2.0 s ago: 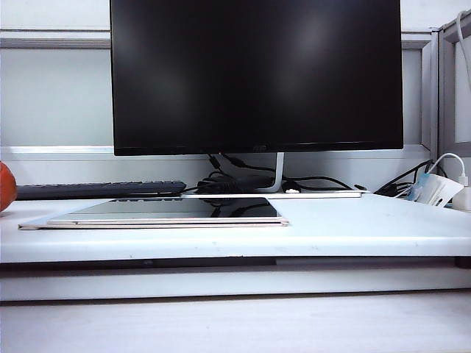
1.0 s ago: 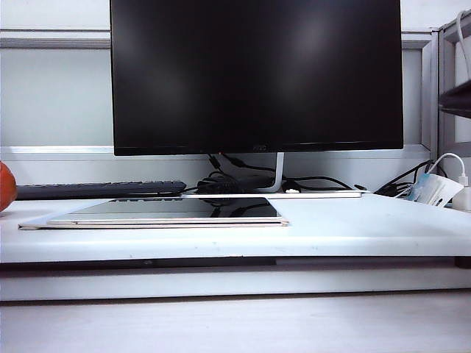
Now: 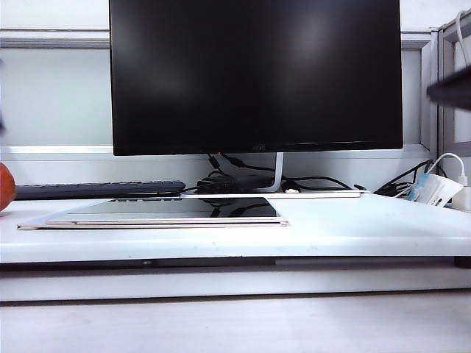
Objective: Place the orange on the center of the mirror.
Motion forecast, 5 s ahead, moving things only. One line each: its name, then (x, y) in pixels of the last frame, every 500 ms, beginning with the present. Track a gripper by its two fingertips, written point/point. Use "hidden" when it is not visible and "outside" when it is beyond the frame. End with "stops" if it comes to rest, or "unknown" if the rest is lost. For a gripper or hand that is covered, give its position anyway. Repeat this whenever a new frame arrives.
orange: (0, 186) (0, 186) (0, 186) (0, 186) (1, 185) (22, 163) (89, 117) (158, 137) (173, 168) (177, 177) (176, 177)
robot's left gripper: outside/(1, 128) outside/(13, 192) outside/(12, 201) outside/(14, 200) outside/(9, 199) (1, 175)/(51, 164) (102, 120)/(130, 93) (162, 149)/(202, 139) (166, 191)/(206, 183) (170, 193)/(210, 184) (164, 203)/(212, 194)
robot's right gripper: (421, 96)/(421, 96) (422, 89)/(422, 89) (428, 92)/(428, 92) (428, 92)/(428, 92) (431, 86)/(431, 86) (431, 84)/(431, 84) stops

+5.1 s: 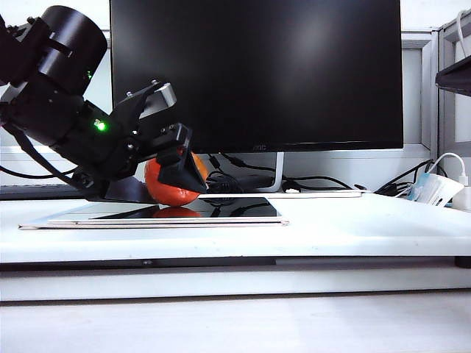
robot's left gripper: (165, 203)/(213, 193) (173, 194)/(220, 179) (182, 127)/(225, 104) outside outside outside outside outside outside stops
robot's right gripper: (431, 81)/(431, 81) (431, 81)/(431, 81) (431, 81)/(431, 81) (431, 81)/(431, 81) (431, 81)/(431, 81) (431, 87)/(431, 87) stops

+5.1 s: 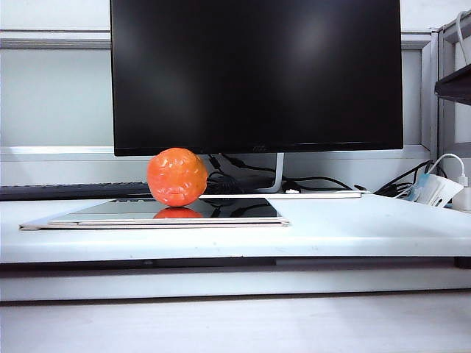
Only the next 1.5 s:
robot's right gripper: (430, 90)/(430, 90) outside outside outside

